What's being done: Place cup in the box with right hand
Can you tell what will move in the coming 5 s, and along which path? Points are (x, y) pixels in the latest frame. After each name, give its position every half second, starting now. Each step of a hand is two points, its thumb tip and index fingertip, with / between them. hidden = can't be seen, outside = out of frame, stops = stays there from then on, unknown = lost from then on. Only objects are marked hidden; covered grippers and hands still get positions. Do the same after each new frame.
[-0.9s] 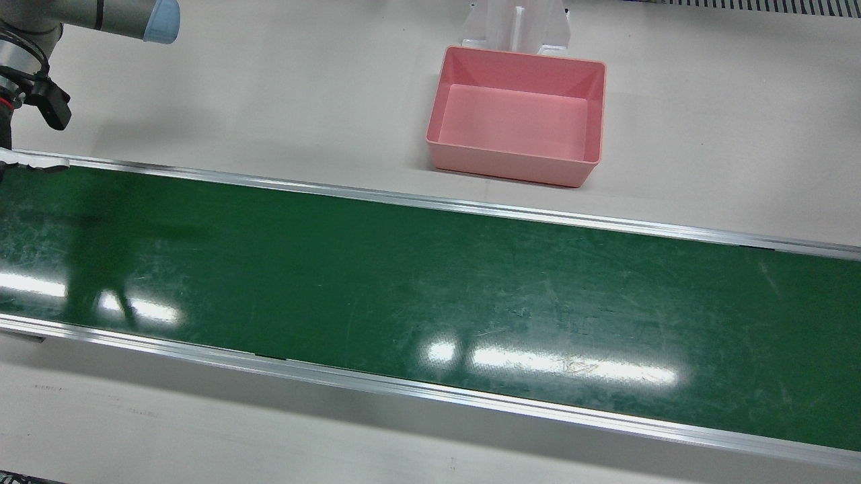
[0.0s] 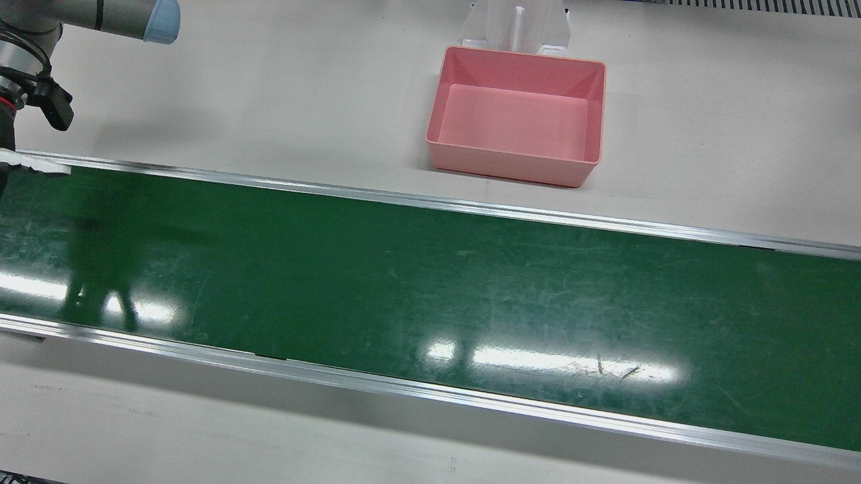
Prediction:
light blue cup: hidden hidden (784, 344) (683, 329) (570, 313) (458, 297) (347, 281) (256, 269) (167, 257) (117, 240) (95, 221)
robot hand: (70, 169)/(0, 255) (73, 166)/(0, 259) (75, 163)/(0, 262) (78, 170)/(1, 274) (81, 179)/(3, 287) (92, 189)/(12, 297) (104, 198)/(22, 307) (114, 197)/(40, 307) (125, 196)/(58, 307) (128, 190)/(64, 291) (126, 182)/(61, 263)

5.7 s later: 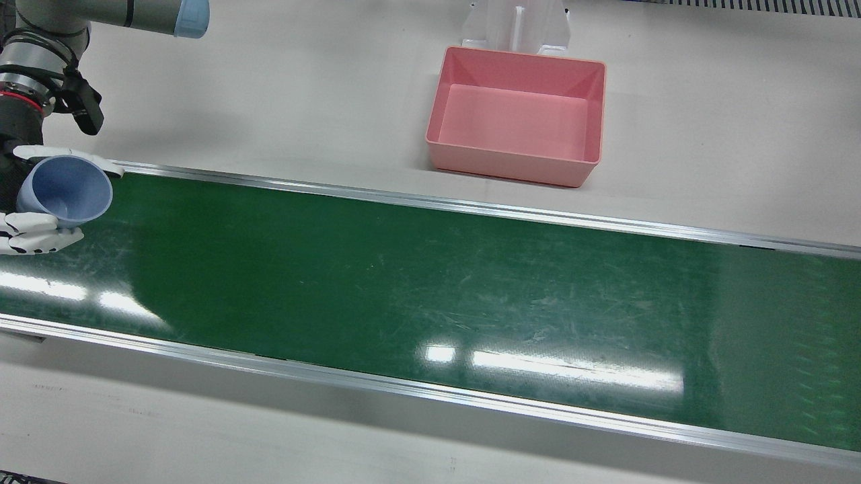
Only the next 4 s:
light blue cup: (63, 192) (193, 104) (308, 44) (396, 32) (481, 22) (470, 96) (482, 97) (477, 96) (469, 97)
robot hand: (122, 171)/(56, 222) (241, 78)/(208, 121) (350, 19)/(338, 58) (444, 18)/(432, 61) (535, 18)/(525, 65) (537, 22)/(522, 68) (526, 25)/(512, 67) (343, 58)/(306, 118) (144, 93)/(82, 174)

